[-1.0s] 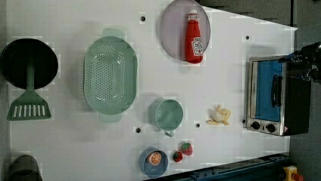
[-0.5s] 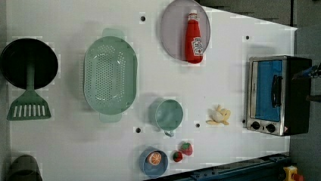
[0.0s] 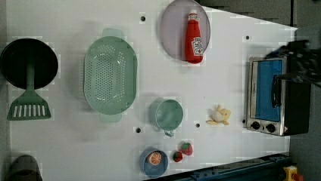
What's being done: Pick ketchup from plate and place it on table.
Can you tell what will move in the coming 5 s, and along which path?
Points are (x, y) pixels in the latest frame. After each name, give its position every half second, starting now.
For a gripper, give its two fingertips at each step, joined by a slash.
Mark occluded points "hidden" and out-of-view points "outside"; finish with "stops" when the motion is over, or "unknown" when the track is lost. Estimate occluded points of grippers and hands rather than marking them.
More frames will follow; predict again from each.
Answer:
red ketchup bottle: (194, 38) (194, 38) (194, 37) (195, 29) (195, 25) (197, 20) (208, 26) (245, 22) (273, 35) (260, 55) (233, 71)
black robot gripper: (264, 57)/(277, 77) (231, 54)/(245, 66) (200, 50)/(215, 55) (190, 43)/(204, 47) (185, 40)/(197, 43) (186, 35)/(196, 39) (198, 41)/(203, 45) (231, 37)/(232, 42) (256, 52)/(258, 57) (245, 70)/(248, 74) (222, 82)/(226, 87)

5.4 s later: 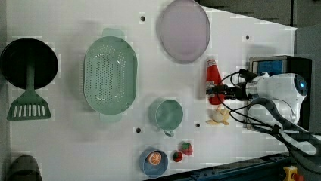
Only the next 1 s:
black robot gripper: (206, 91)/(210, 95) (225, 69)/(239, 79) (259, 49)/(272, 65)

